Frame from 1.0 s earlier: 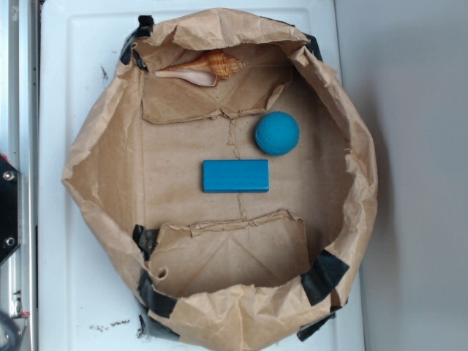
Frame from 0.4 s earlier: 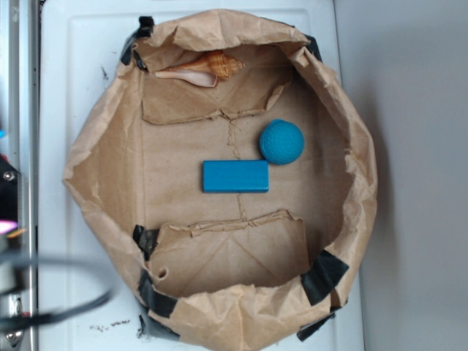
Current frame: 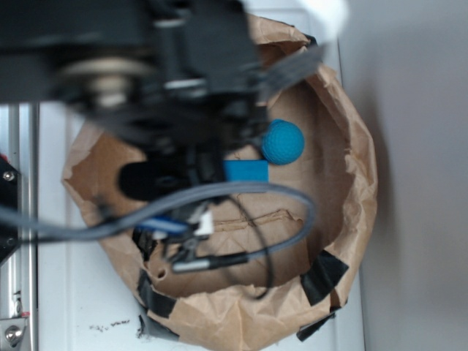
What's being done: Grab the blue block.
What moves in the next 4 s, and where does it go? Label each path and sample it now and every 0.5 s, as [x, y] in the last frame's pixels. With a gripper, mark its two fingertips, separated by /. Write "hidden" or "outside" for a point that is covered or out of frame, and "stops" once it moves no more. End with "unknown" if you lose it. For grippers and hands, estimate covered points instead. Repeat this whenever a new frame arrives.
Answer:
blue rectangular block: [235, 176] [235, 176] [235, 176] [235, 176] [235, 176] [235, 175] [235, 172] [218, 161] [190, 145]
blue dimpled ball: [282, 143] [282, 143] hidden hidden hidden hidden hidden [281, 135] [280, 130]
black robot gripper: [183, 218]/[183, 110] [196, 216]/[196, 113] [211, 214]/[211, 119] [227, 211]/[227, 125] [243, 209]/[243, 132] [246, 200]/[246, 144] [245, 191]/[245, 154] [225, 181]/[225, 142] [194, 167]/[194, 124]

